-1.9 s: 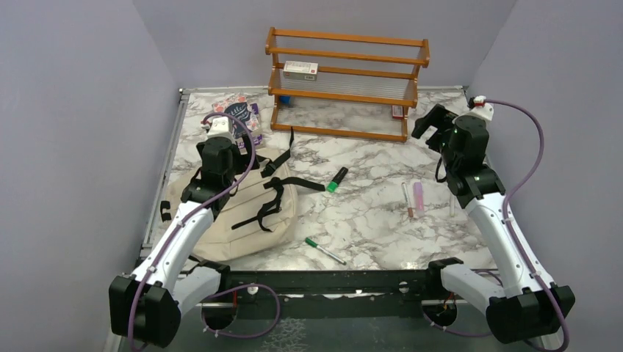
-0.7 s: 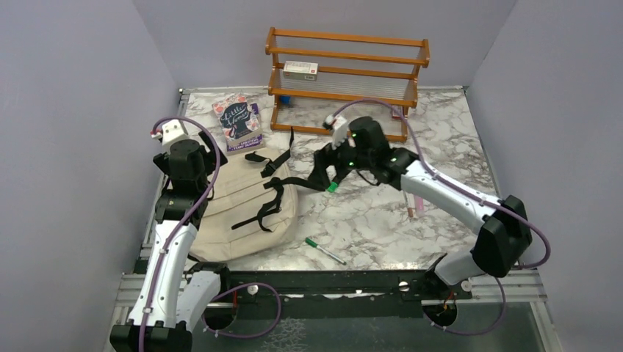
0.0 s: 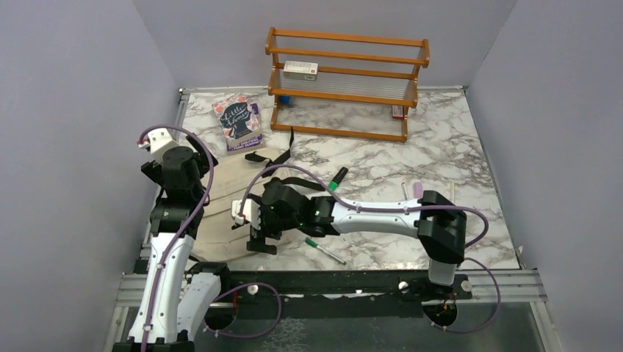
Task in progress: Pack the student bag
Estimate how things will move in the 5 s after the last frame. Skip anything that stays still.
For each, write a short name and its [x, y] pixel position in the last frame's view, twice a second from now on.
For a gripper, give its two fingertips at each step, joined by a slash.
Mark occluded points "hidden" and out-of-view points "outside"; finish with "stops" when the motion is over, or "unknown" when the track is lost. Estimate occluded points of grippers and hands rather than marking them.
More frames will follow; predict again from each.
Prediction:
beige backpack: [232, 205] [232, 205] [232, 205] [235, 202] [238, 193] [247, 176] [257, 169] [260, 172] [261, 175] [255, 173] [236, 163]
robot's left gripper: [171, 168]/[200, 150] [170, 169]/[198, 150] [170, 169]/[198, 150] [171, 169]/[199, 150] [170, 144]/[199, 125] [156, 137]/[188, 116] [172, 161]/[201, 140] [197, 168]/[213, 140] [209, 173]/[222, 145] [216, 150]/[217, 148] [211, 117]/[211, 117]
robot's right gripper: [251, 250]/[251, 219] [248, 256]/[242, 227] [248, 253]/[239, 227] [242, 235]/[240, 229] [249, 217]/[249, 217] [263, 183]/[263, 183] [276, 174]/[276, 174] [278, 183]/[278, 183] [279, 189]/[279, 189] [279, 191]/[279, 191] [282, 191]/[283, 176]

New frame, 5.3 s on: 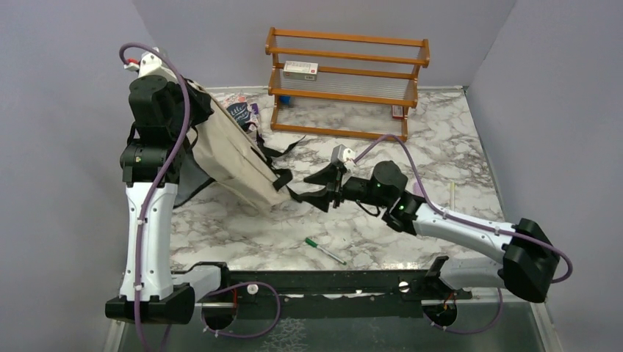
beige backpack: [223, 154] [219, 146] [220, 150] [220, 151] [221, 152] [240, 154] [258, 161] [288, 171] [302, 180] [311, 191] [315, 199]
white marker with green cap: [325, 251] [325, 251] [325, 251] [330, 238] [336, 222] [354, 198] [367, 181] [366, 181] [366, 181] [366, 181] hidden
robot's left gripper: [207, 95]/[207, 95] [212, 83]/[212, 83] [216, 92]/[216, 92] [216, 92]/[216, 92] [215, 94]/[215, 94] [258, 105]/[258, 105] [298, 128]/[298, 128] [344, 166]/[344, 166] [356, 191]/[356, 191] [358, 189]/[367, 198] [355, 189]/[368, 200]
robot's right gripper: [298, 195]/[303, 180] [325, 227]/[331, 218] [323, 259]/[329, 248] [321, 253]/[324, 249] [329, 230]/[330, 229] [361, 182]/[362, 181] [360, 171]/[372, 169] [364, 168]/[373, 169] [408, 157]/[420, 163] [404, 162]/[419, 169] [399, 172]/[414, 179]

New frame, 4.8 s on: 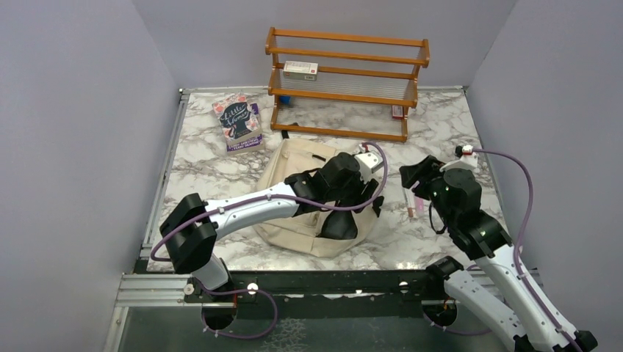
robot's left gripper: [358, 189]/[371, 200] [350, 186]/[363, 197] [345, 179]/[360, 191] [333, 183]/[354, 201] [334, 189]/[354, 205] [327, 185]/[328, 185] [302, 182]/[302, 182] [323, 187]/[323, 187] [338, 206]/[338, 206] [340, 207]/[340, 207] [342, 209]/[342, 209]
robot's right gripper: [402, 167]/[417, 173] [382, 190]/[391, 195] [350, 193]/[352, 195] [345, 188]/[346, 189] [340, 184]/[342, 185] [352, 181]/[361, 183] [363, 181]/[378, 184] [357, 161]/[372, 163] [360, 164]/[373, 167] [360, 182]/[374, 185] [355, 180]/[369, 183]

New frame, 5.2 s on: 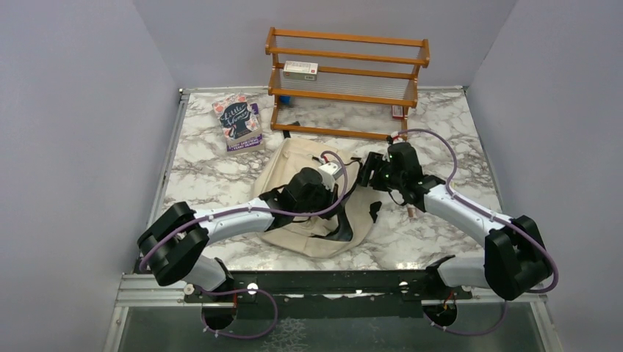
robot's left gripper: [343, 208]/[343, 208] [344, 207]/[345, 207] [332, 163]/[349, 168] [347, 155]/[364, 153] [354, 155]/[369, 152] [358, 157]/[363, 156] [359, 150]/[359, 150] [346, 151]/[346, 151] [329, 138]/[329, 138] [306, 135]/[306, 135] [317, 138]/[335, 141]
robot's right gripper: [354, 178]/[368, 181] [364, 176]/[364, 176] [366, 182]/[366, 182] [361, 177]/[361, 176] [358, 177]/[358, 176] [357, 177]/[358, 177] [361, 177]/[361, 176] [364, 174]/[364, 174] stops

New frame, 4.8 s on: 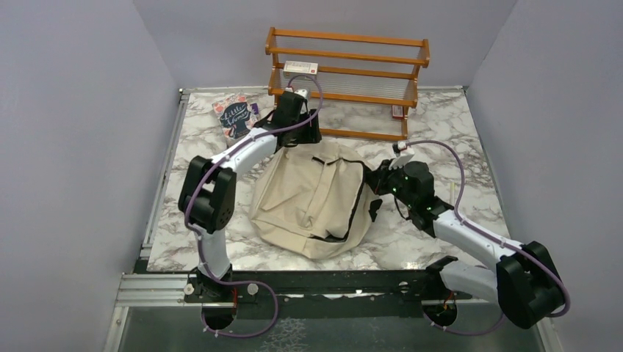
beige backpack: [311, 199] [314, 198] [314, 198] [314, 197] [311, 196] [303, 190] [305, 193] [303, 193] stops
robot's left gripper: [306, 138]/[321, 137] [342, 167]/[362, 178] [343, 185]/[366, 199] [344, 188]/[348, 191] [305, 162]/[305, 162] [275, 169]/[275, 169] [259, 175]/[282, 176] [259, 177]/[276, 178] [276, 179]/[276, 179] [280, 171]/[280, 171] [287, 160]/[287, 160]
robot's right gripper: [365, 174]/[366, 174] [363, 167]/[364, 167] [363, 169]/[363, 169] [363, 172]/[364, 172] [365, 173]/[365, 174] [363, 177]/[364, 177] [368, 179]/[368, 179] [369, 177]/[373, 178] [362, 160]/[367, 161] [327, 190]/[328, 190] [304, 212]/[305, 211]

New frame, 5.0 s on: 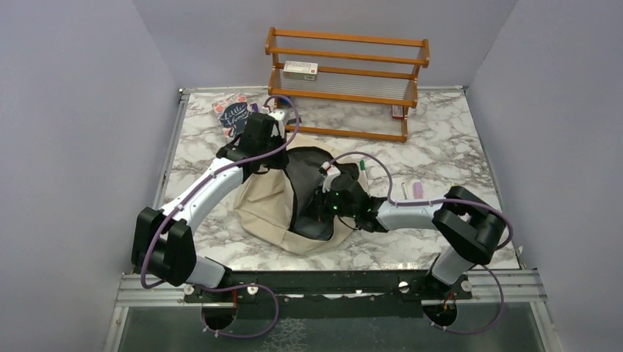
robot's left gripper: [287, 160]/[287, 160] [286, 158]/[286, 158] [270, 163]/[281, 163] [257, 164]/[280, 165] [249, 164]/[274, 165] [257, 174]/[278, 174] [262, 154]/[287, 154] [301, 178]/[322, 186] [296, 200]/[318, 209] [293, 208]/[314, 214] [295, 197]/[319, 204]
robot's right gripper: [304, 212]/[305, 211] [284, 214]/[285, 213] [273, 221]/[274, 221] [284, 207]/[291, 202] [318, 215]/[326, 213] [348, 211]/[355, 211] [337, 179]/[349, 176] [331, 160]/[343, 152] [325, 156]/[328, 152] [327, 142]/[327, 142] [333, 152]/[338, 147]

